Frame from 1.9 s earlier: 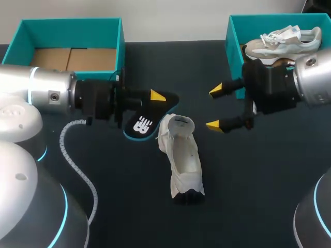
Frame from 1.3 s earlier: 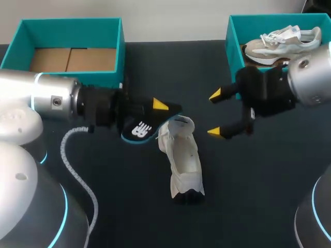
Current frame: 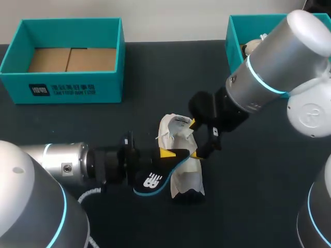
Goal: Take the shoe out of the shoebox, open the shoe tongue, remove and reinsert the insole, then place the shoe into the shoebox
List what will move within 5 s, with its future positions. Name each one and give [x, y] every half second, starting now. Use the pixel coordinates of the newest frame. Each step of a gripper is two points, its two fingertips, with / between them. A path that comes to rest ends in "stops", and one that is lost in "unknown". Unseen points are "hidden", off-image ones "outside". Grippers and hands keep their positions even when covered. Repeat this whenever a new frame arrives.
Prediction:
black insole with blue edge: [159, 170] [158, 171] [158, 171] [160, 171] [166, 171] [177, 169] [179, 164] [183, 163] [186, 161] [187, 163] [186, 165]
robot's left gripper: [175, 159]/[176, 161] [175, 159]/[175, 161] [174, 159]/[175, 161] [174, 160]/[174, 162] [179, 164]/[180, 166] [188, 164]/[188, 166] [186, 164]/[186, 166] [186, 159]/[186, 161] [188, 155]/[188, 157] [188, 159]/[188, 161] [186, 163]/[186, 164]
robot's right gripper: [193, 159]/[192, 133] [198, 161]/[196, 133] [206, 171]/[202, 143] stops

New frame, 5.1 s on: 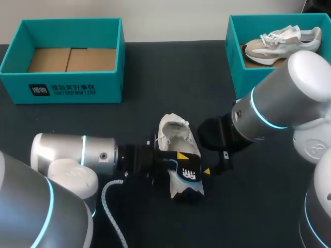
black insole with blue edge: [186, 165] [190, 168] [191, 169] [192, 169] [189, 166] [186, 158] stops
robot's left gripper: [187, 162]/[187, 164] [188, 154]/[188, 166] [189, 154]/[189, 167] [188, 155]/[188, 169] [184, 168]/[183, 170] [180, 164]/[180, 165] [184, 156]/[183, 166] [187, 168]/[186, 169] [183, 163]/[183, 165] [189, 168]/[189, 170] [185, 165]/[185, 166]

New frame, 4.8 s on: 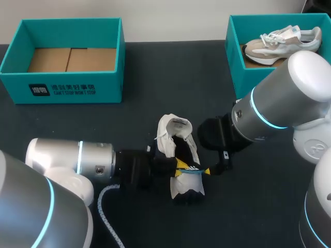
robot's left gripper: [187, 170]/[187, 171] [186, 164]/[186, 167] [188, 173]/[188, 175] [185, 168]/[184, 170] [184, 163]/[184, 172] [186, 166]/[185, 171] [186, 175]/[186, 177] [185, 167]/[184, 176] [181, 166]/[181, 178] [182, 168]/[182, 175] [185, 167]/[185, 168]

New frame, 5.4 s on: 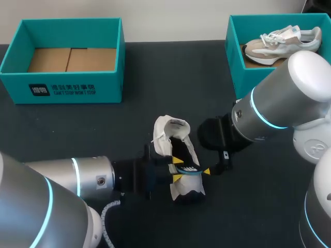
robot's left gripper: [181, 165]/[181, 175] [177, 172]/[177, 173] [175, 167]/[175, 168] [185, 162]/[184, 171] [181, 168]/[181, 169] [176, 159]/[177, 171] [172, 143]/[179, 174] [168, 135]/[179, 166] [169, 132]/[180, 163] [170, 120]/[187, 146] [154, 113]/[172, 134]

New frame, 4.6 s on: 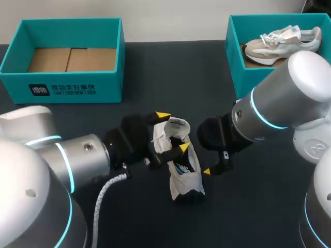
robot's left gripper: [170, 120]/[188, 145] [151, 111]/[168, 131] [150, 108]/[168, 121] [150, 108]/[168, 117] [156, 103]/[179, 98] [159, 94]/[180, 78] [160, 89]/[182, 72] [156, 78]/[181, 63] [150, 75]/[176, 71] [150, 71]/[172, 74] [147, 74]/[156, 81]
robot's right gripper: [207, 173]/[202, 145] [213, 172]/[209, 143] [228, 165]/[224, 137] [235, 160]/[233, 133] [252, 159]/[250, 131] [256, 159]/[255, 131] [253, 163]/[252, 134] [253, 159]/[254, 131] stops

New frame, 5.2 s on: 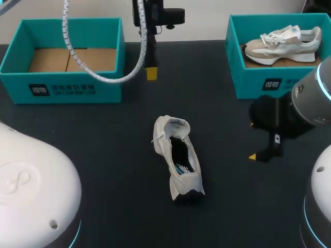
robot's left gripper: [148, 71]/[152, 81] [147, 71]/[148, 85] [162, 94]/[153, 105] [168, 123]/[168, 124] [178, 142]/[178, 142] [178, 142]/[178, 143] [182, 150]/[181, 151] [179, 157]/[179, 158] [179, 167]/[178, 167] [182, 172]/[182, 173] [173, 174]/[173, 174]

